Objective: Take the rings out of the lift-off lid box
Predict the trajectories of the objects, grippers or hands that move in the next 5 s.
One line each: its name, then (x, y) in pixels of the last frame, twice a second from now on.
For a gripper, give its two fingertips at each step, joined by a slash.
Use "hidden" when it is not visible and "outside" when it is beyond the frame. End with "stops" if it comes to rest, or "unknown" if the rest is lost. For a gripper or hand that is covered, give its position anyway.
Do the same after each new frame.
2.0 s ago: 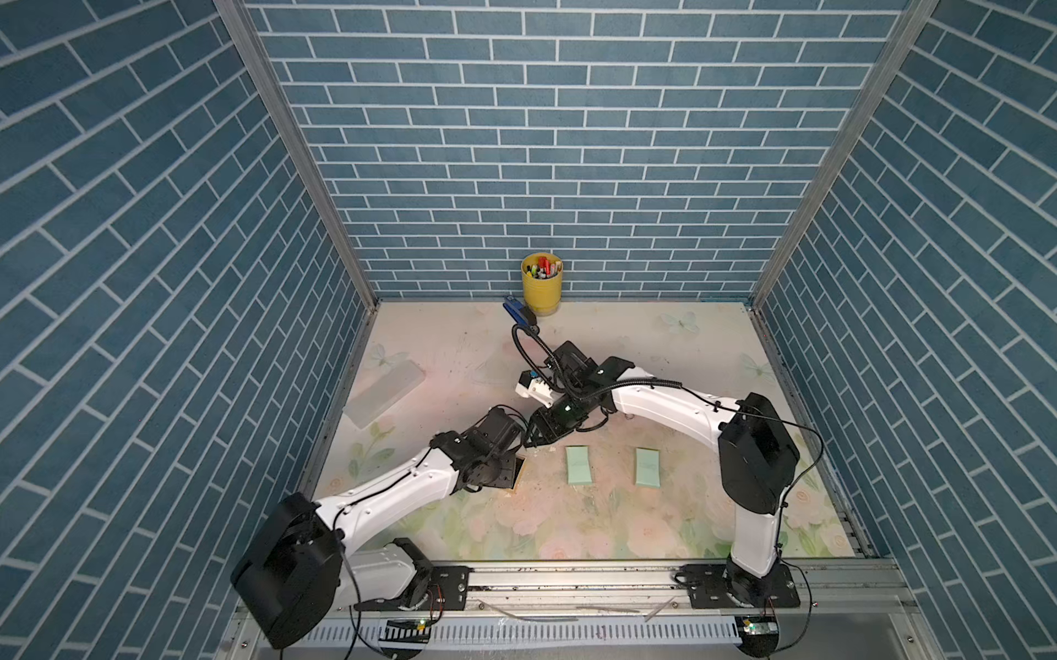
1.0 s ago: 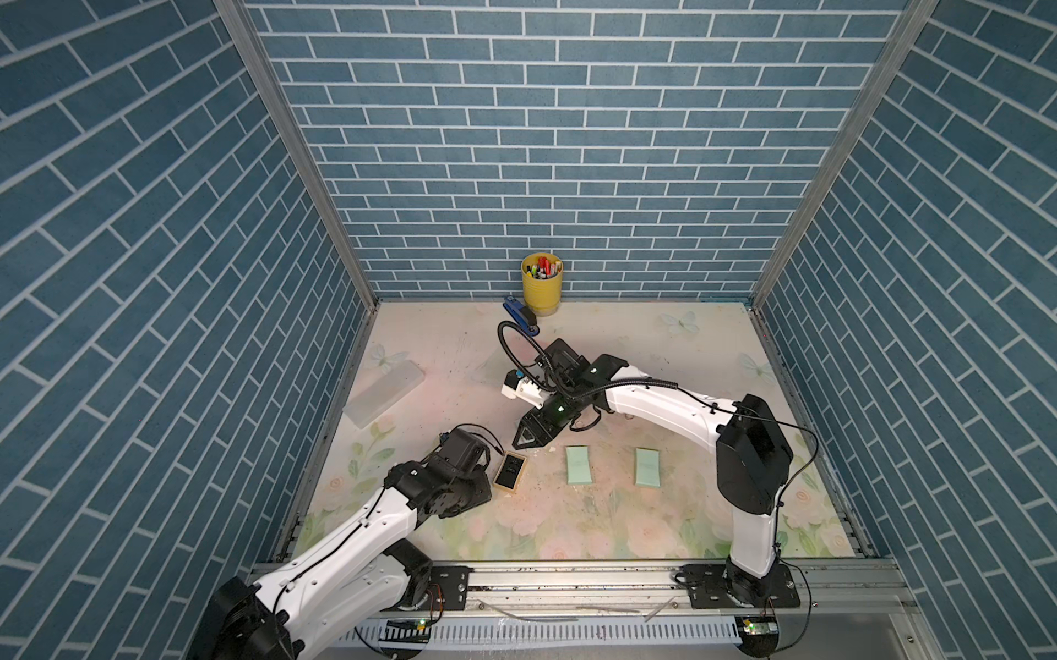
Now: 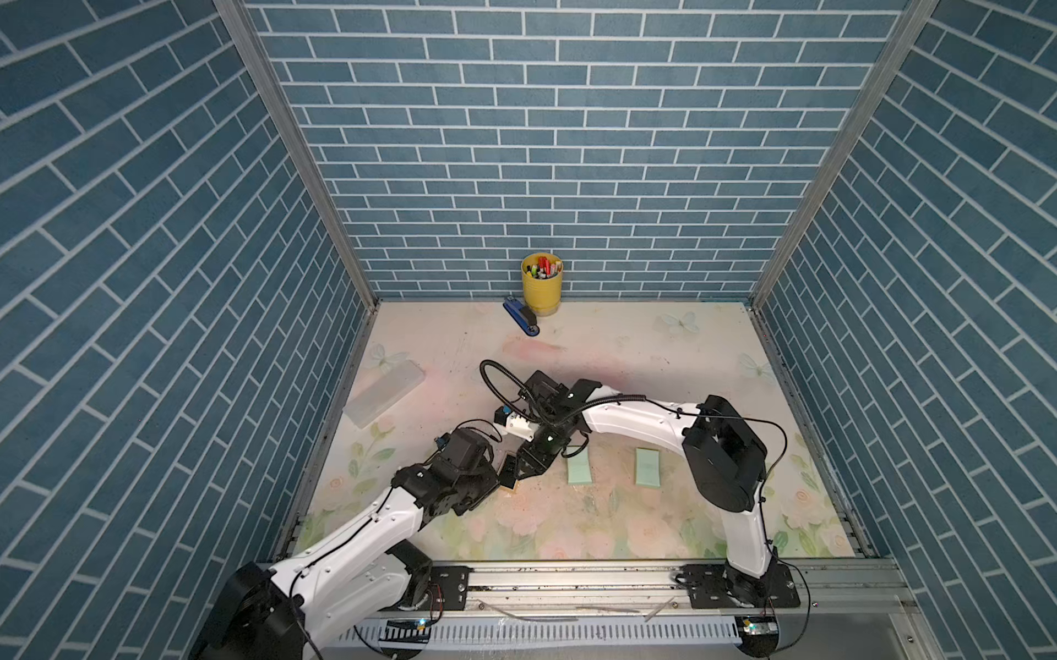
robot's right gripper: (517, 477)/(523, 470) (506, 473)/(511, 466) (507, 477)/(512, 469) (508, 473)/(509, 471) (503, 460)/(504, 459) (497, 445)/(498, 444) (493, 433)/(494, 432) (493, 435)/(497, 432) (507, 446)/(511, 443) (500, 463)/(504, 459) (502, 461)/(506, 455)

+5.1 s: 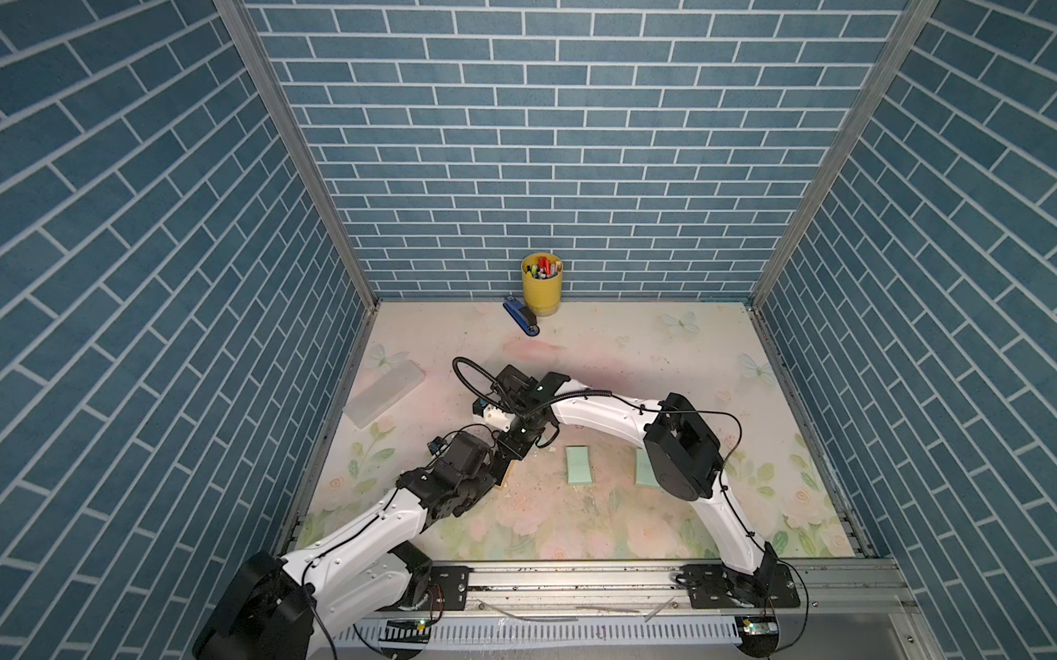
robot's left gripper: (480, 486)/(488, 478) (481, 485)/(489, 477) (481, 485)/(488, 478) (479, 485)/(486, 478) (476, 487)/(484, 480) (471, 481)/(481, 473) (465, 475)/(476, 468) (469, 465)/(479, 460) (477, 473)/(483, 469) (496, 483)/(501, 479) (488, 486)/(494, 481)
robot's right gripper: (501, 460)/(505, 454) (500, 462)/(504, 455) (502, 461)/(503, 460) (499, 452)/(501, 451) (499, 440)/(500, 439) (508, 444)/(509, 443) (509, 432)/(511, 431) (512, 433)/(520, 430) (525, 420)/(535, 414) (531, 431)/(539, 427) (511, 465)/(514, 463)

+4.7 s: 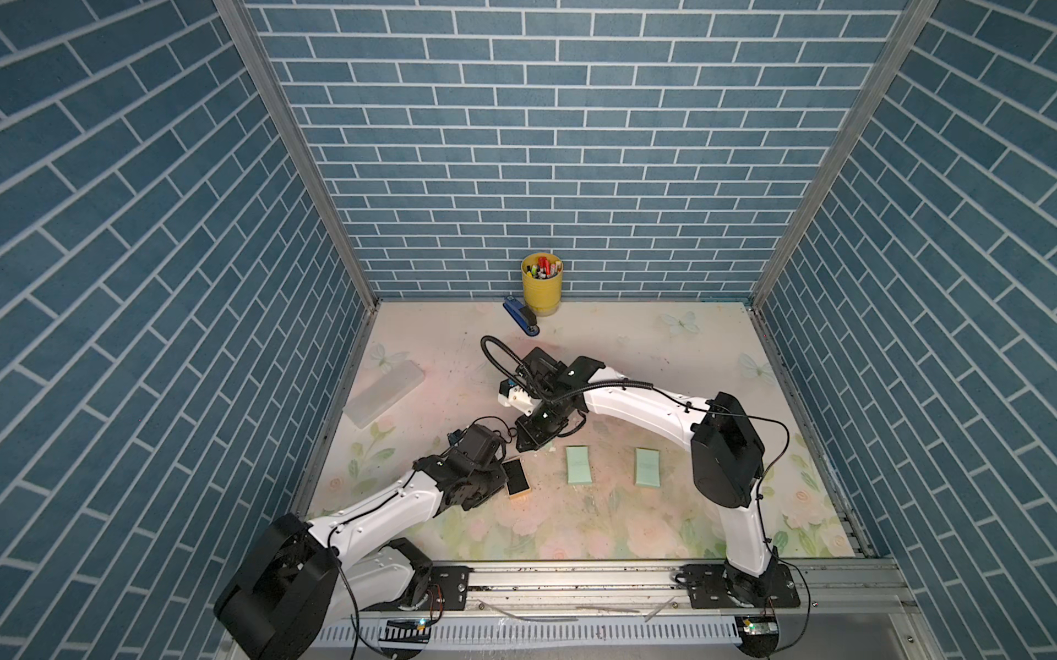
mint green box lid: hidden hidden hidden hidden (540, 432) (540, 433) (541, 435) (543, 436) (540, 449) (536, 468) (536, 469)
robot's right gripper: (519, 449)/(523, 446) (509, 472)/(512, 469) (505, 479)/(509, 476) (513, 447)/(527, 438) (533, 430)/(555, 421) (523, 434)/(549, 423) (528, 436)/(545, 428) (528, 429)/(544, 421) (523, 452)/(538, 443) (523, 467)/(537, 458) (523, 470)/(537, 460)

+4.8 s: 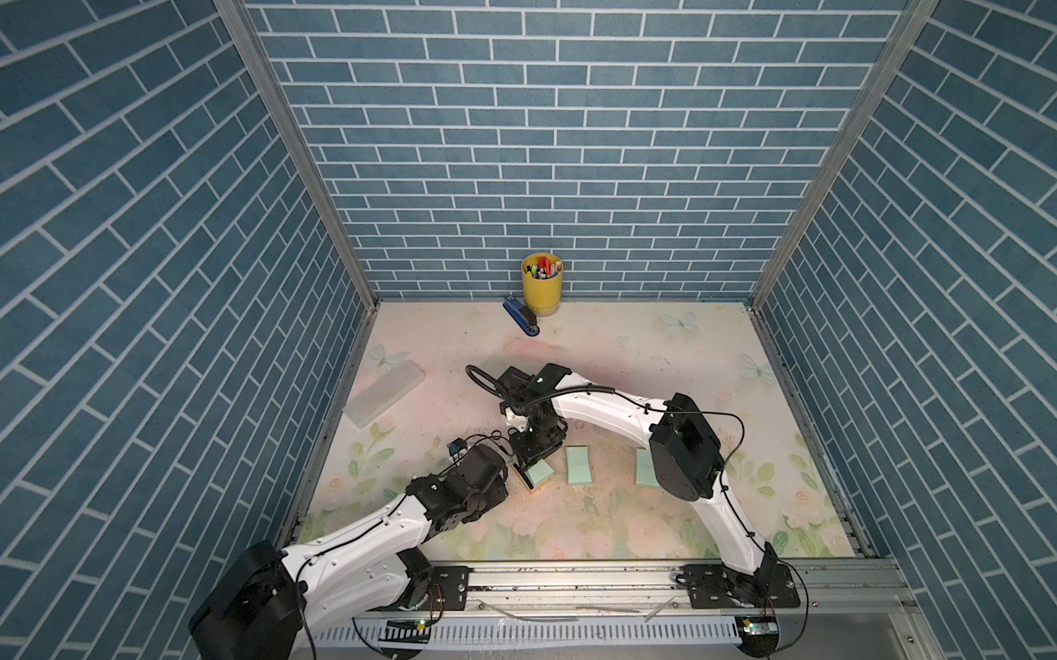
robot's left gripper: (493, 492)/(502, 487) (497, 489)/(505, 484) (507, 484)/(513, 481) (508, 483)/(514, 479) (507, 483)/(513, 479) (510, 483)/(517, 479) (511, 483)/(517, 479) (512, 481)/(518, 478) (512, 481)/(518, 477) (509, 481)/(515, 477) (498, 485)/(509, 480)

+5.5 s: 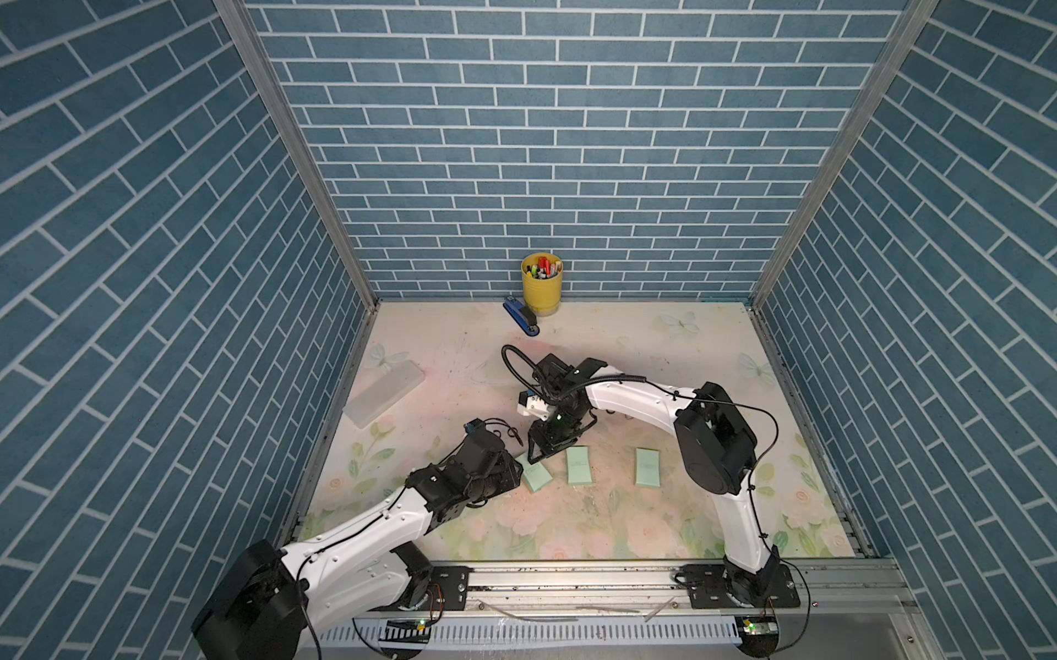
robot's left gripper: (508, 474)/(522, 468) (509, 470)/(522, 464) (501, 465)/(519, 460) (502, 452)/(521, 452) (510, 458)/(527, 458) (509, 465)/(523, 463) (509, 470)/(521, 467) (511, 470)/(520, 467) (511, 471)/(520, 468) (506, 475)/(518, 471) (499, 475)/(512, 470)
robot's right gripper: (531, 462)/(544, 456) (527, 464)/(537, 461) (524, 463)/(538, 459) (540, 466)/(555, 463) (536, 480)/(552, 479) (535, 482)/(552, 482) (534, 479)/(550, 479) (532, 476)/(548, 477) (529, 464)/(544, 465) (525, 466)/(539, 467) (521, 466)/(534, 467)

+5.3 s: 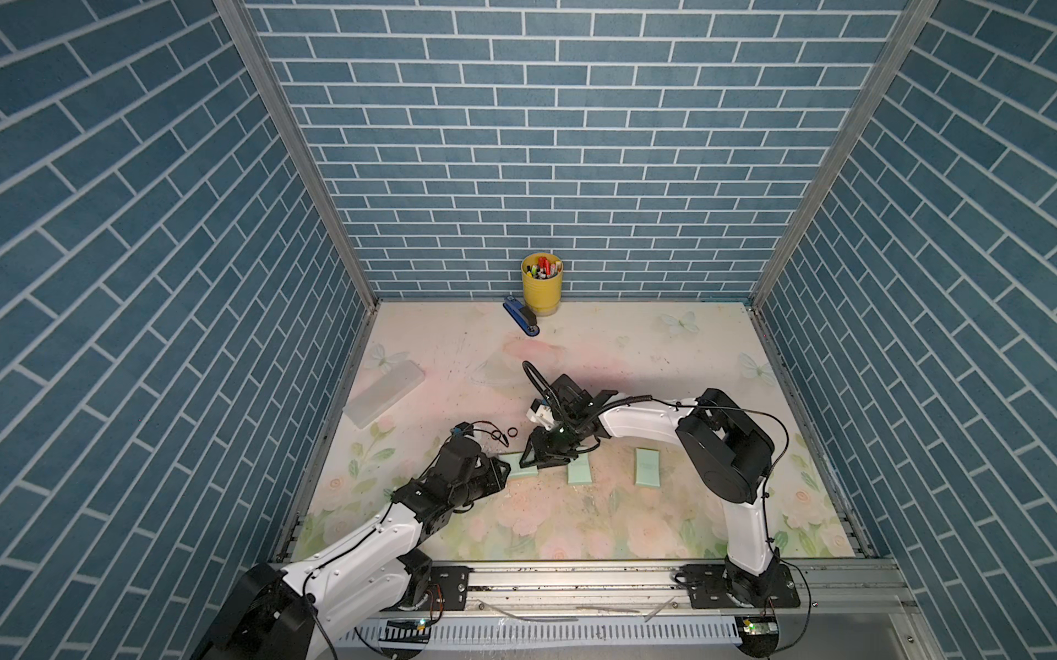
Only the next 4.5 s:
robot's left gripper: (500, 472)/(510, 468) (499, 471)/(512, 466) (506, 470)/(516, 465) (515, 472)/(522, 468) (507, 475)/(518, 470) (503, 469)/(519, 463) (504, 482)/(519, 474) (510, 483)/(523, 474) (505, 483)/(519, 475) (514, 496)/(528, 488)
robot's right gripper: (521, 466)/(533, 468) (521, 466)/(534, 467) (522, 463)/(536, 465) (531, 460)/(545, 462) (529, 463)/(543, 464) (538, 462)/(556, 460) (527, 453)/(542, 448) (529, 460)/(541, 457) (535, 450)/(548, 447) (523, 448)/(535, 445)

